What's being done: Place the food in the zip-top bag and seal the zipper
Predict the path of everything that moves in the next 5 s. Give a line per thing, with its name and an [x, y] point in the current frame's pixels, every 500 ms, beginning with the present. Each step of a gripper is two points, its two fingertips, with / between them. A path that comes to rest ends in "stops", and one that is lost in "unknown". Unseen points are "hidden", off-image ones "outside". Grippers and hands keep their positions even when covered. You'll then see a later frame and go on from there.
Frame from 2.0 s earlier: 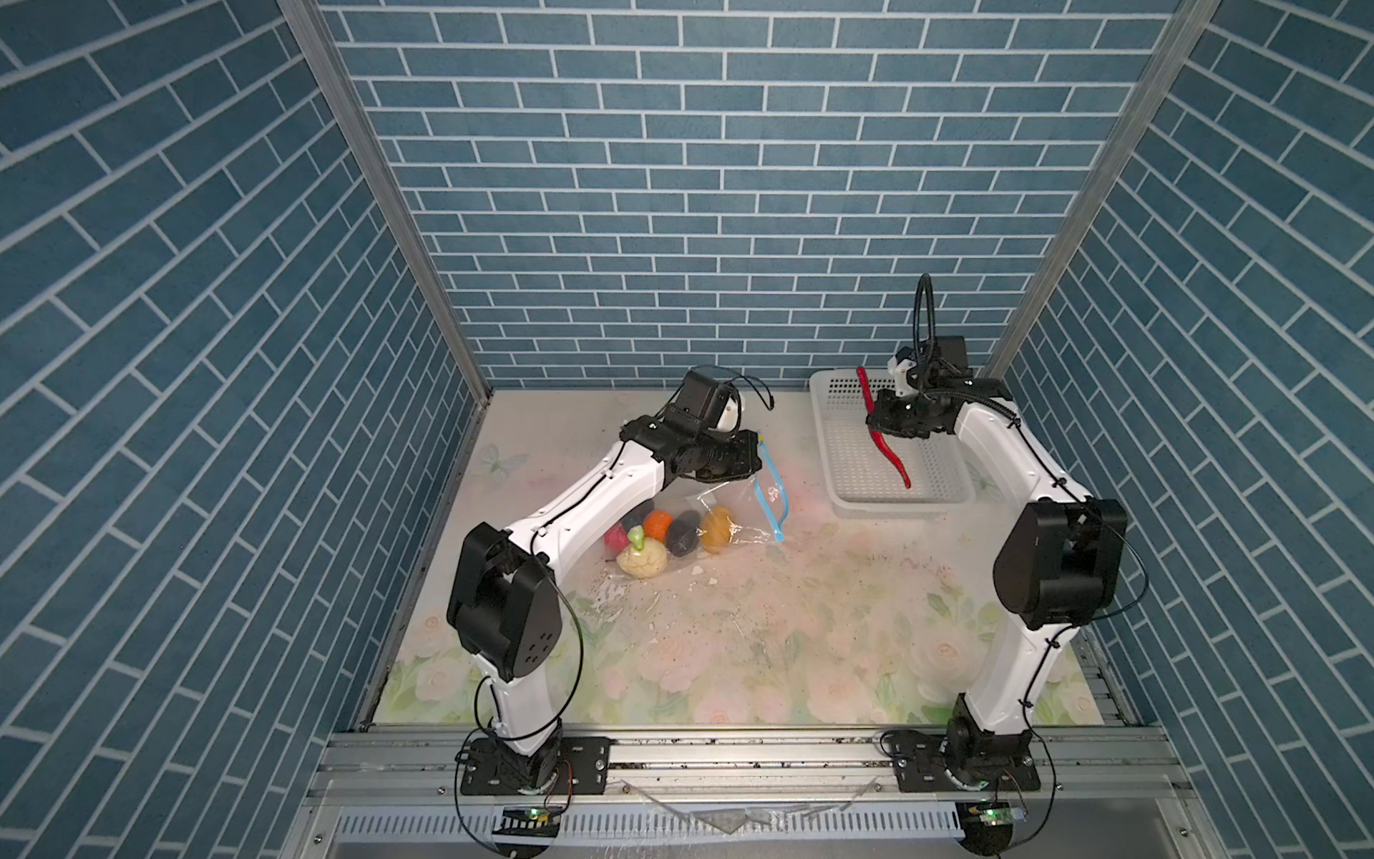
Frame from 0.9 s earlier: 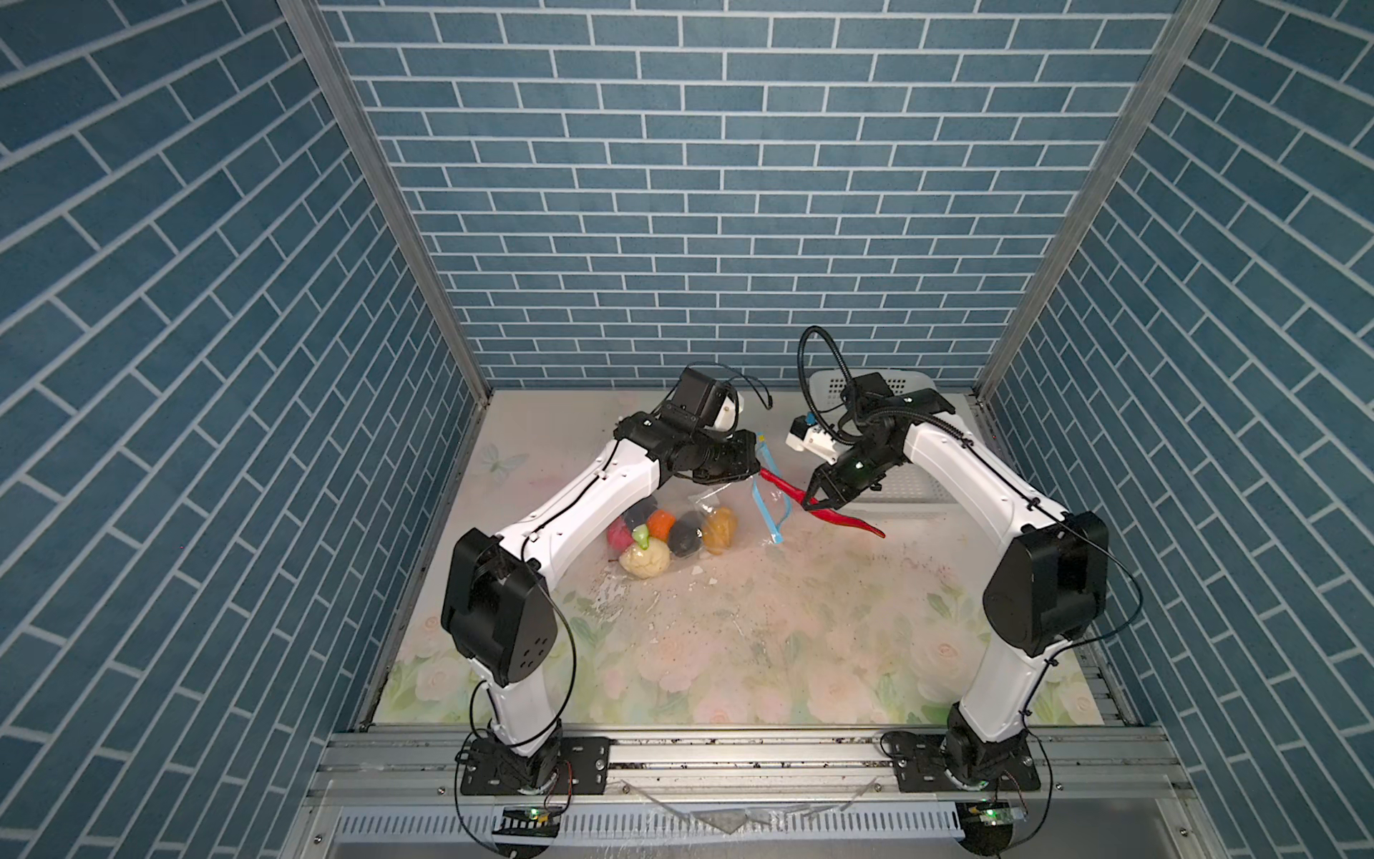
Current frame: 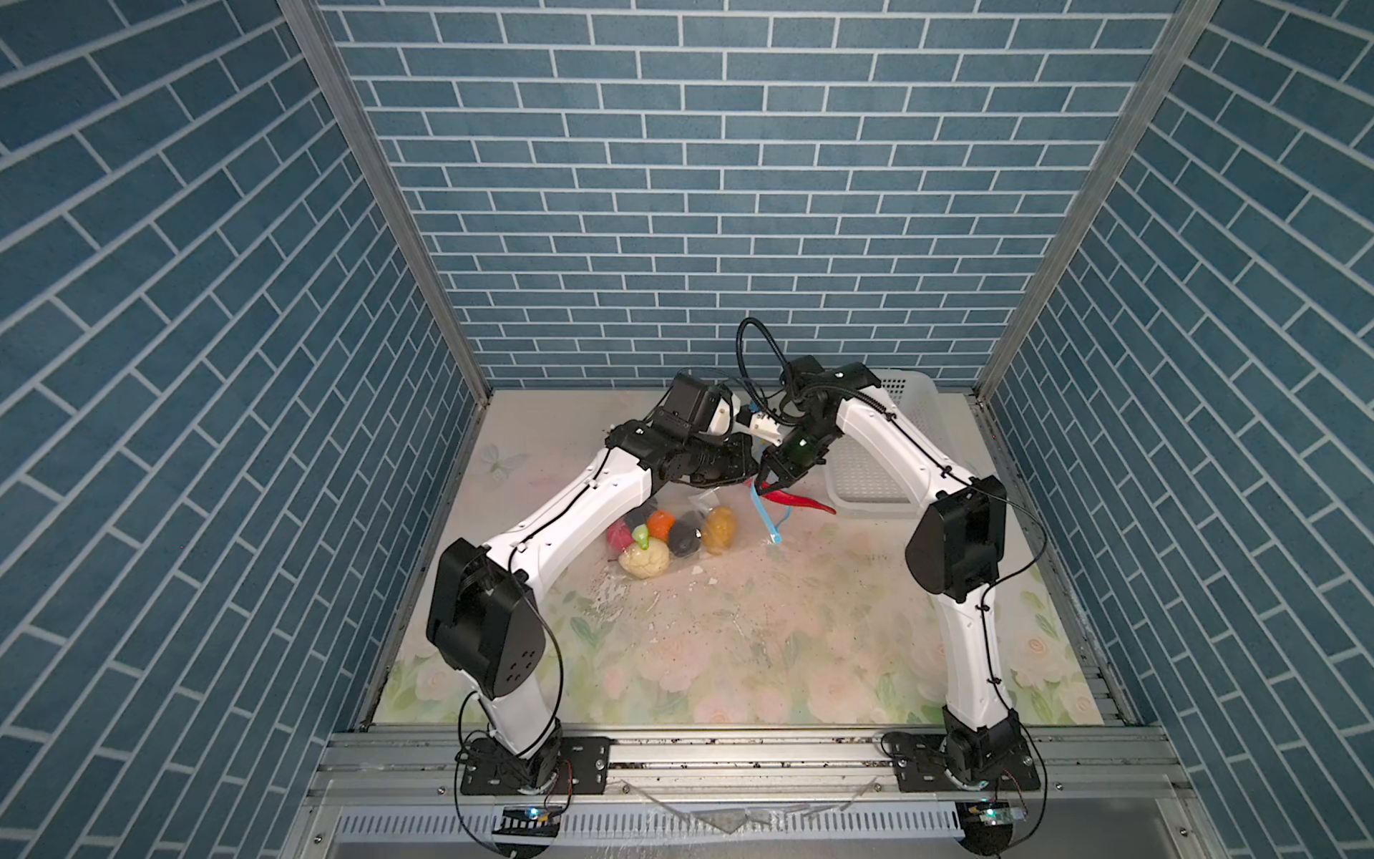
long red chili pepper: [784, 496] [764, 506] [743, 505] [743, 504] [743, 502] [743, 501] [741, 500] [739, 499] [739, 494] [733, 480] [718, 470]
robot's right gripper: [757, 493]/[759, 491] [748, 503]/[755, 499] [758, 499]/[769, 491] [792, 490]/[810, 490] [796, 471]/[813, 478] [789, 480]/[809, 489] [787, 485]/[797, 491] [786, 486]/[788, 487] [785, 483]/[786, 484] [782, 471]/[783, 472] [745, 467]/[746, 468]

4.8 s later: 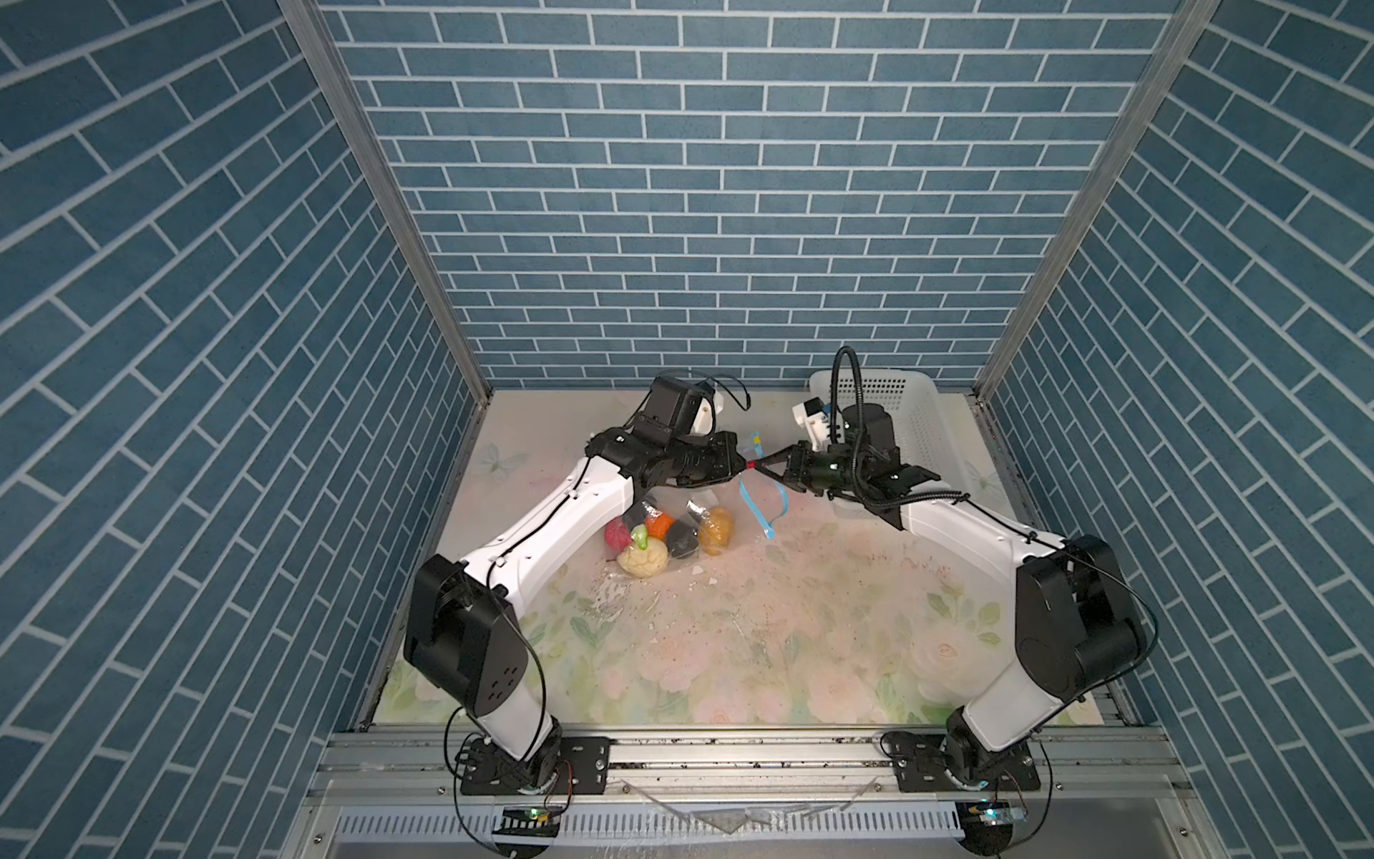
long red chili pepper: [726, 468] [707, 473] [697, 480] [693, 490] [687, 498] [687, 498] [687, 498] [687, 498] [683, 495] [678, 485] [703, 477]
clear zip-top bag with blue zipper: [693, 513] [692, 512] [691, 511] [691, 511] [691, 511] [691, 511] [691, 511] [691, 511] [688, 507] [696, 493] [709, 478]
cream toy vegetable: [644, 558] [643, 558] [642, 558] [642, 558] [642, 558] [642, 558] [642, 558] [642, 558] [644, 558] [674, 554] [706, 550]
round red toy fruit: [618, 537] [618, 537] [619, 536] [620, 533] [620, 533] [620, 533] [620, 533] [621, 533] [622, 533] [648, 533] [678, 533]
dark toy eggplant: [635, 513] [635, 513] [637, 513] [639, 513] [640, 513] [640, 513] [640, 513] [640, 513] [640, 513] [656, 504] [682, 497]
dark round toy avocado: [681, 535] [681, 535] [681, 535] [681, 535] [681, 535] [681, 535] [681, 535] [681, 535] [681, 535] [701, 522] [722, 498]
robot's left gripper: [745, 464]/[745, 464] [744, 462]/[744, 462] [744, 462]/[744, 462] [744, 463]/[744, 463] [740, 460]/[740, 460] [739, 459]/[739, 459] [737, 459]/[737, 459] [737, 458]/[737, 458] [736, 458]/[736, 458] [726, 441]/[726, 441] [715, 425]/[715, 425]
robot's right gripper: [757, 465]/[758, 466] [739, 468]/[739, 469] [727, 475]/[728, 476] [721, 481]/[727, 485] [744, 480]/[761, 483] [781, 483]/[801, 489] [775, 489]/[786, 494] [774, 493]/[775, 494] [762, 486]/[763, 487] [738, 447]/[739, 447] [732, 424]/[732, 424]

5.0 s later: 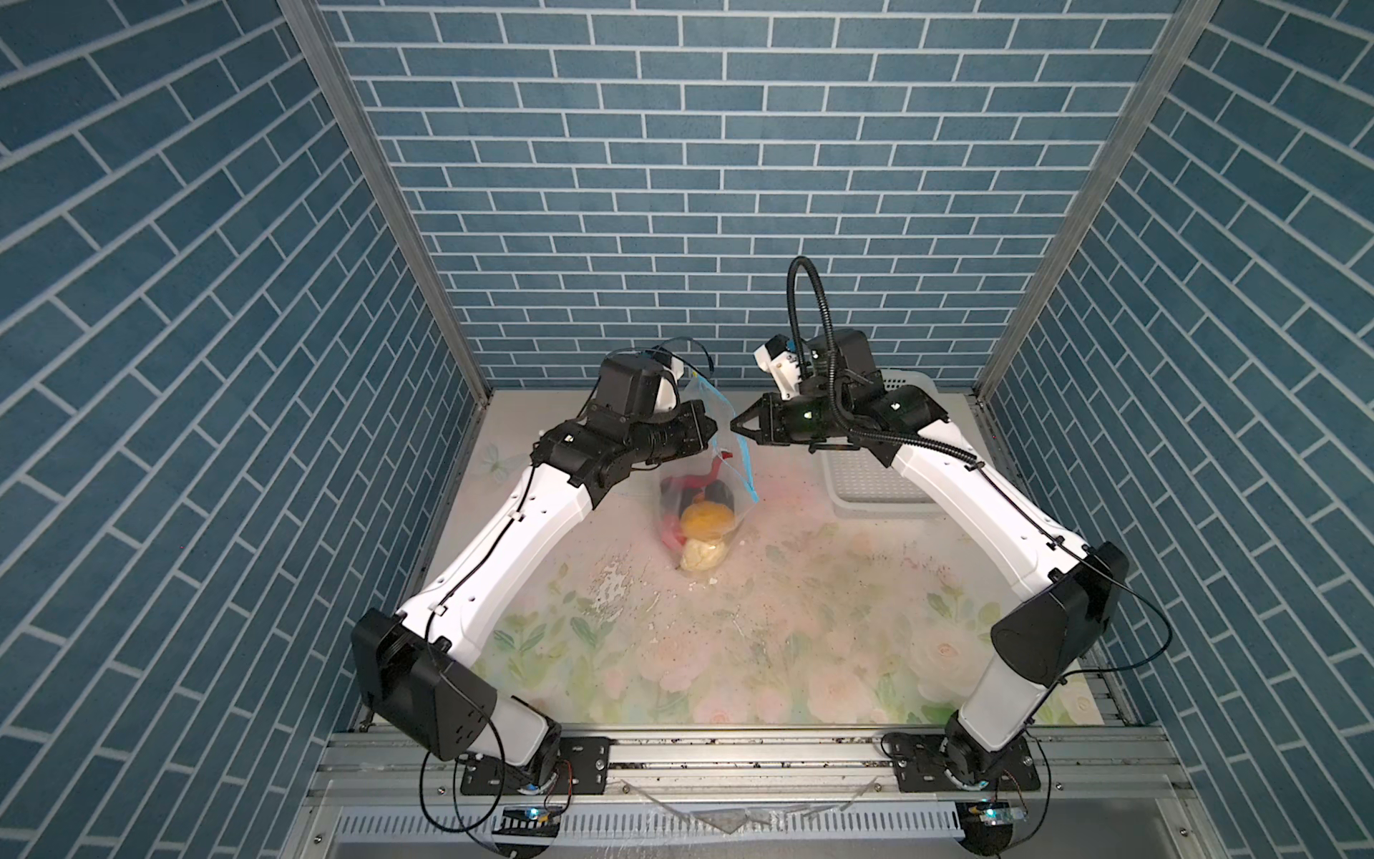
long red chili pepper: [700, 479] [741, 455] [725, 468] [720, 470] [726, 461] stops
clear zip-top bag with blue zipper: [706, 479] [741, 462] [725, 476] [719, 483] [721, 483] [721, 479] stops
yellow-orange toy food: [706, 520] [747, 509] [732, 519] [726, 522] [727, 520] [721, 522] [722, 522] [723, 522] [726, 519] [731, 518] [737, 518]
cream toy vegetable: [702, 552] [769, 528] [745, 540] [735, 545] [736, 543] [734, 543] [734, 543] [734, 543] [740, 539] [746, 536] [752, 534]
round red toy fruit: [678, 533] hidden [700, 533] [699, 531] [698, 528] [700, 528] [700, 528] [700, 528] [703, 527] stops
dark toy eggplant: [678, 498] [732, 481] [703, 493] stops
dark round toy avocado: [719, 498] [769, 487] [747, 493] [739, 495] [743, 494] [743, 494] [743, 494] [743, 494] [741, 487] stops
robot's left gripper: [715, 426]/[715, 426] [725, 418]/[725, 418] [728, 425]/[728, 425] [720, 434]/[720, 434] [717, 431]/[717, 431] [719, 428]/[719, 428] [719, 431]/[719, 431] [716, 432]/[719, 431] [654, 415]/[674, 406] [643, 418]/[663, 415] [636, 410]/[649, 417]
robot's right gripper: [732, 426]/[733, 426] [734, 404]/[734, 404] [733, 412]/[734, 412] [725, 418]/[728, 418] [737, 427]/[763, 418] [759, 489]/[781, 464] [766, 475]/[772, 469] [767, 473]/[768, 472] [765, 451]/[766, 450] [773, 431]/[773, 430] [776, 434]/[776, 434]

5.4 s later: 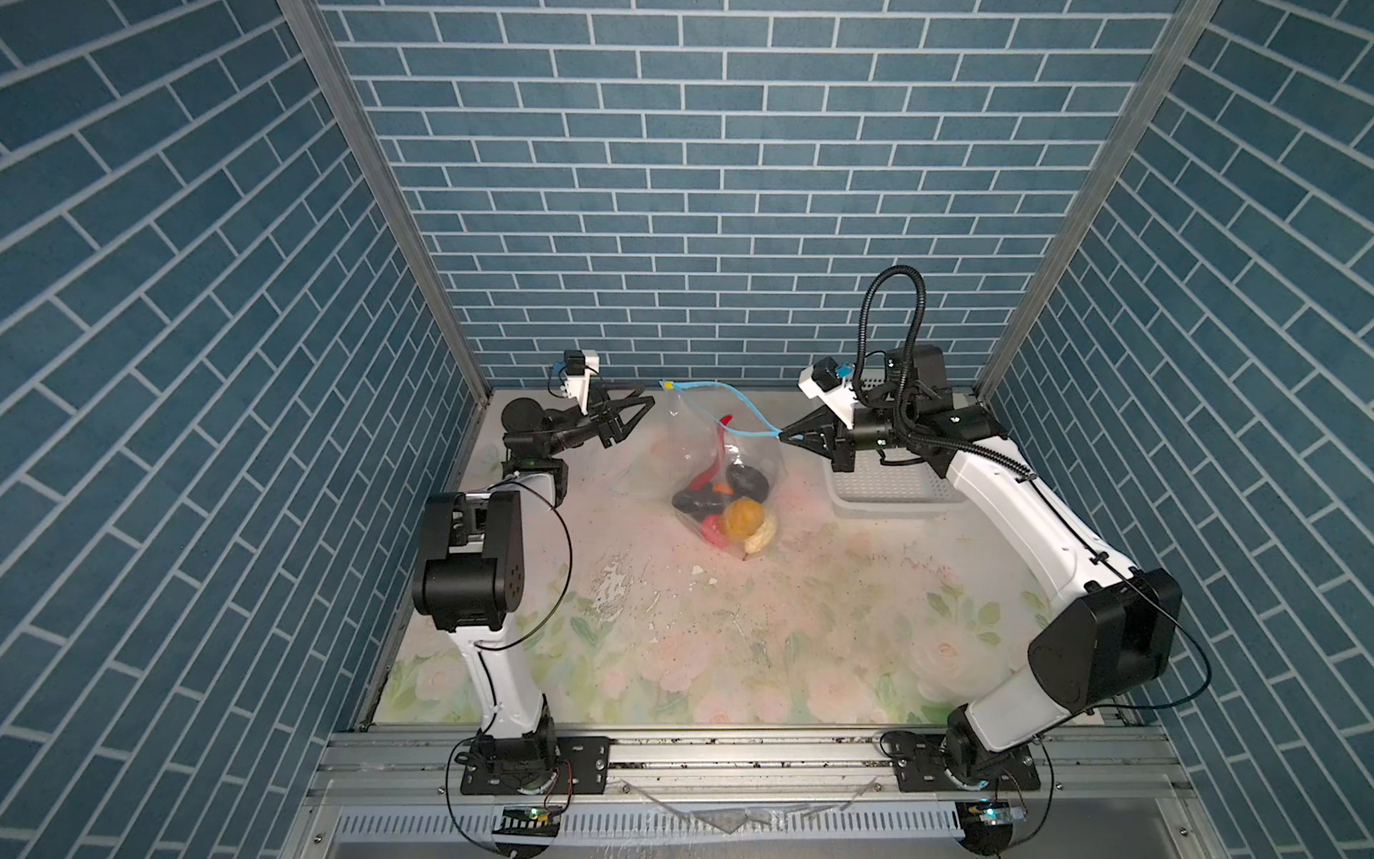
long red chili pepper: [717, 457] [717, 457] [717, 457] [717, 457] [716, 458] [713, 460] [709, 479] [709, 499] [710, 518] [714, 527] [710, 549]
clear zip-top bag with blue zipper: [721, 470] [721, 470] [721, 470] [722, 468] [724, 465] [726, 457] [727, 470] [731, 486] [735, 503] [741, 514] [738, 522]
yellow-orange toy food: [743, 518] [743, 518] [743, 518] [745, 517] [748, 514] [751, 507] [760, 514] [766, 526] [772, 539] [771, 550] [771, 557]
round red toy fruit: [715, 528] [715, 528] [715, 528] [715, 528] [718, 527] [721, 522] [732, 536] [739, 551] [744, 566] [742, 576] [742, 585]
dark toy eggplant: [700, 503] [700, 503] [700, 503] [700, 503] [702, 502] [704, 500] [711, 516] [716, 535] [720, 554] [723, 560] [724, 569]
dark round toy avocado: [749, 483] [749, 483] [749, 483] [749, 483] [748, 480] [741, 472] [737, 483] [737, 498] [738, 514] [739, 523] [735, 531]
robot's left gripper: [644, 387]/[653, 400] [660, 388]/[667, 405] [673, 387]/[679, 405] [677, 399]/[678, 404] [677, 404]/[677, 404] [675, 407]/[675, 407] [670, 432]/[670, 432] [678, 482]/[678, 482] [678, 488]/[678, 488] [682, 486]/[682, 486] [702, 500]/[702, 500]
robot's right gripper: [780, 437]/[780, 436] [777, 435]/[777, 435] [777, 436]/[777, 436] [777, 433]/[778, 432] [783, 427]/[783, 426] [789, 419]/[789, 418] [795, 413]/[795, 413] [801, 420]/[801, 419] [799, 432]/[800, 432] [808, 451]/[810, 445] [786, 511]/[780, 447]

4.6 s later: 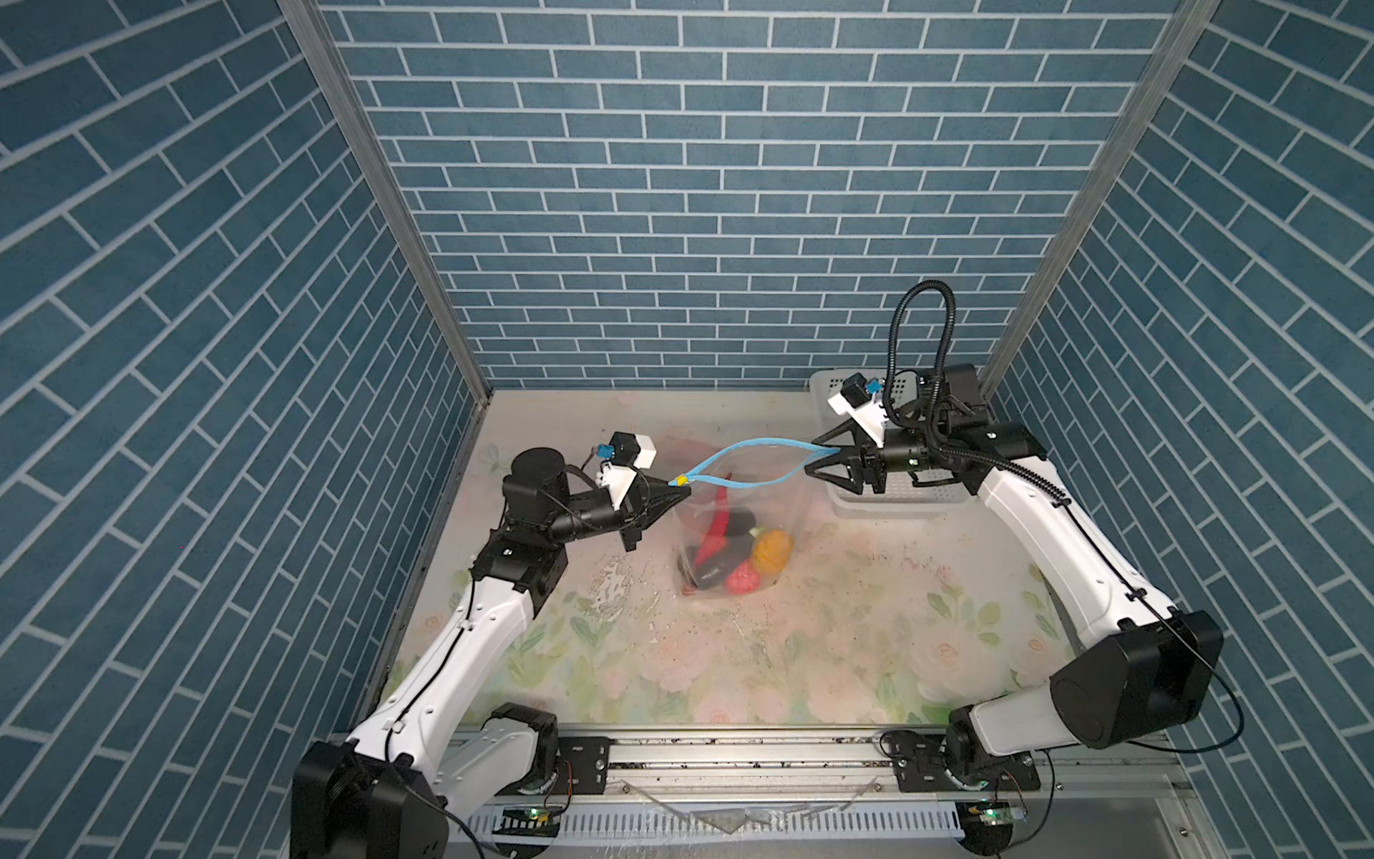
robot's right gripper: [807, 469]/[813, 447] [774, 511]/[765, 448] [723, 512]/[710, 465] [717, 494]/[716, 490] [718, 489]/[718, 488] [719, 491]/[718, 488] [702, 497]/[696, 477] [700, 491]/[699, 487] [704, 485]/[703, 481] [717, 479]/[716, 475] [723, 473]/[722, 468]

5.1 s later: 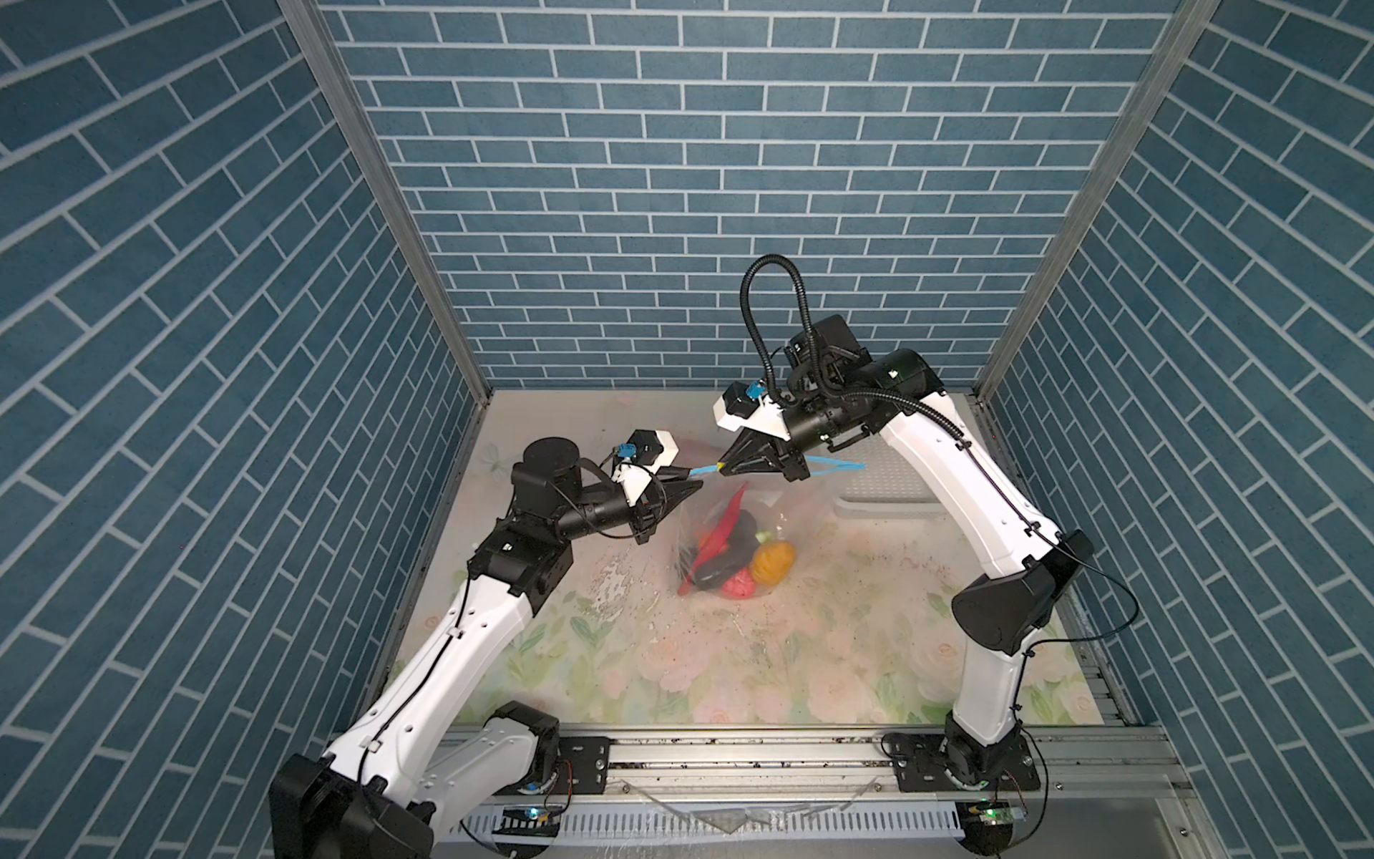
long red chili pepper: [717, 537] [717, 540] [715, 541] [709, 540] [710, 535] [704, 528] [698, 529] [693, 530] [689, 530] stops
clear zip-top bag with blue zipper: [751, 520] [750, 523] [748, 524] [745, 526] [742, 524] [730, 513] [726, 511] [721, 511] stops
yellow-orange toy food: [773, 563] [771, 568] [769, 569] [763, 569] [764, 564] [762, 552] [756, 550] [751, 549] [747, 547] [734, 550] [734, 552]
round red toy fruit: [736, 584] [735, 589] [733, 591] [728, 590] [730, 587] [732, 578] [726, 578] [723, 577] [719, 576] [704, 576] [704, 576]
dark toy eggplant: [724, 565] [722, 570] [720, 571] [713, 570] [715, 566] [713, 558] [708, 558] [703, 558] [698, 558] [687, 556] [687, 556]
dark round toy avocado: [741, 530] [739, 534] [737, 535] [733, 534] [734, 529] [732, 520] [728, 520] [723, 520] [718, 520] [706, 518] [706, 518]
robot's left gripper: [697, 475]/[702, 484] [703, 475]/[704, 477] [704, 475]/[704, 476] [696, 472]/[697, 472] [688, 471]/[688, 471] [664, 463]/[664, 463] stops
robot's right gripper: [722, 473]/[721, 468] [716, 475]/[715, 471] [717, 475]/[715, 471] [716, 472]/[715, 468] [719, 469]/[719, 465] [754, 454]/[753, 450] [779, 449]/[779, 445] [802, 447]/[802, 443] [806, 447]/[806, 443] [800, 458]/[804, 438] [794, 458]/[801, 432]

